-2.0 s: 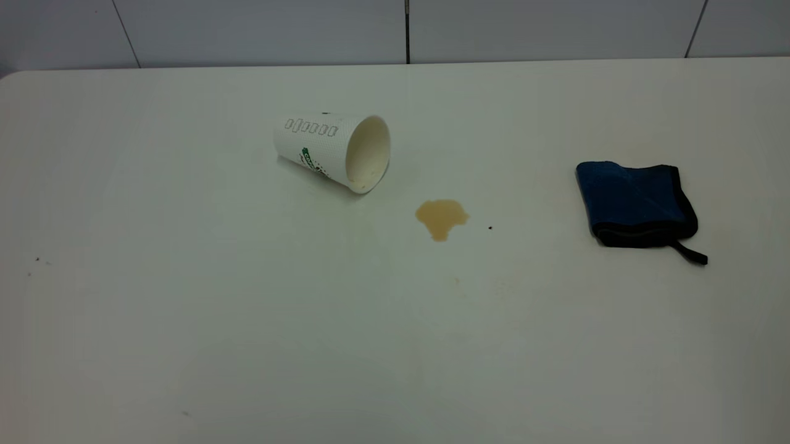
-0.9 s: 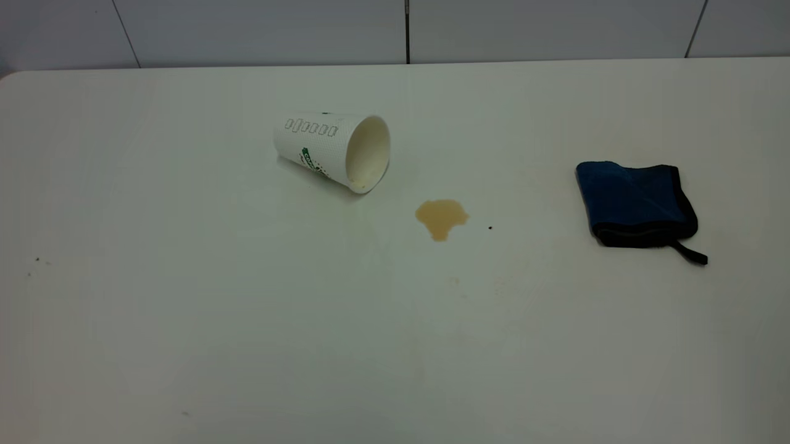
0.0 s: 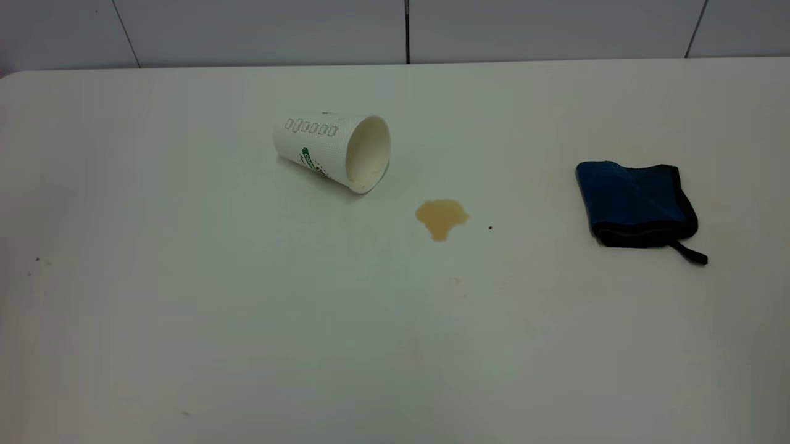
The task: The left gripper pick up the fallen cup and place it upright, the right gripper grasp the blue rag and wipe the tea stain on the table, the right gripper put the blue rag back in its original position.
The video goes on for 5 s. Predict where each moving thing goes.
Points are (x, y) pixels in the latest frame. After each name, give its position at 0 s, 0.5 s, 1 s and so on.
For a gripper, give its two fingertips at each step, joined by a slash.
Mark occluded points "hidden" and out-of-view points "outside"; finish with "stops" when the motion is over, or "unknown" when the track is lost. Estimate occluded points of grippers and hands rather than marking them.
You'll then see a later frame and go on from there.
white paper cup: (334, 150) (334, 150) (334, 150) (334, 150) (334, 150) (330, 148) (325, 146) (320, 143) (306, 61) (332, 92) (333, 127)
robot's left gripper: outside outside/(131, 4) (201, 24)/(253, 68) (285, 101)/(329, 137) (349, 96)/(387, 134) (350, 93)/(386, 130) (331, 100)/(364, 136) (322, 109)/(328, 115) (279, 23)/(279, 23) (305, 67)/(305, 67) (309, 117)/(309, 118)

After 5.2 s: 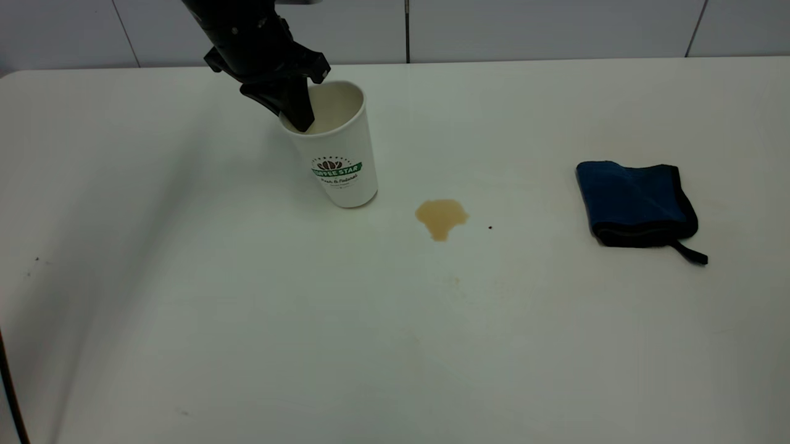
robot's left gripper: (307, 122)/(308, 122) (297, 121)/(317, 124) (295, 66)/(329, 68) outside outside outside outside outside outside stops

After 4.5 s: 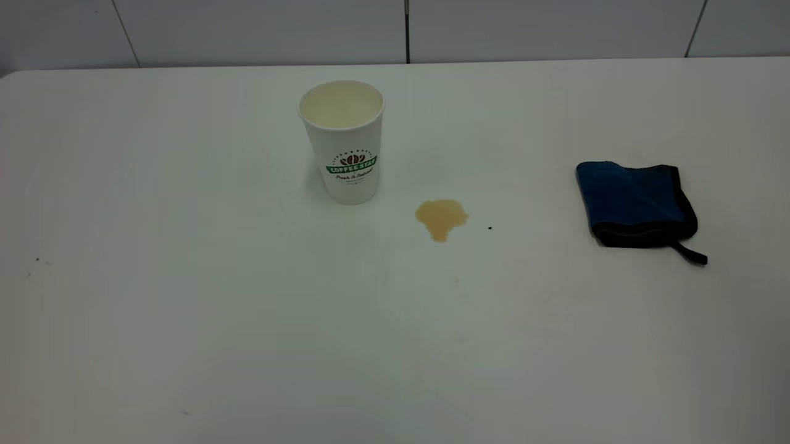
blue rag with black trim: (636, 205) (636, 205) (636, 205) (615, 205) (594, 205) (563, 212) (491, 250) (450, 257) (450, 225) (428, 262) (452, 232)
robot's right gripper: outside (785, 123)/outside (637, 152)/(686, 142) (631, 177)/(675, 168) (613, 205)/(650, 192) (534, 186)/(540, 183) (442, 214)/(447, 210) (477, 245)/(482, 241) (453, 187)/(458, 184) (422, 250)/(426, 246) (428, 217)/(432, 212)

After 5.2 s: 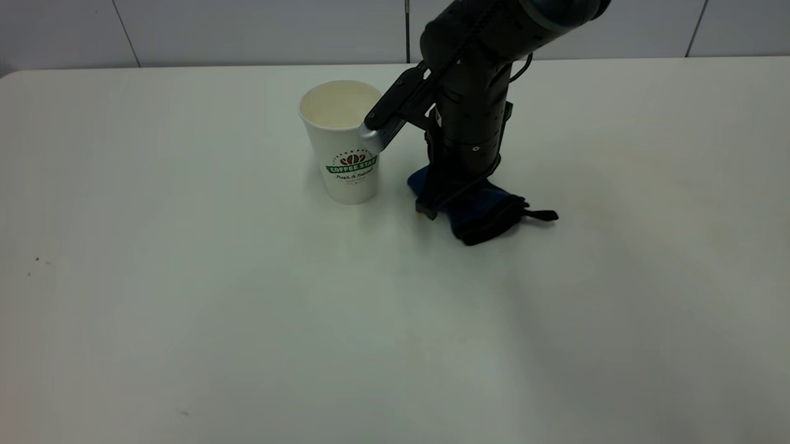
blue rag with black trim: (469, 205) (453, 223) (453, 243) (573, 199) (610, 189) (611, 192) stops
robot's right gripper: (458, 198)/(462, 193) (456, 202)/(460, 197) (446, 243)/(449, 238) (552, 188)/(557, 184) (602, 175)/(608, 173) (590, 166)/(635, 154) (715, 9)/outside outside outside outside outside

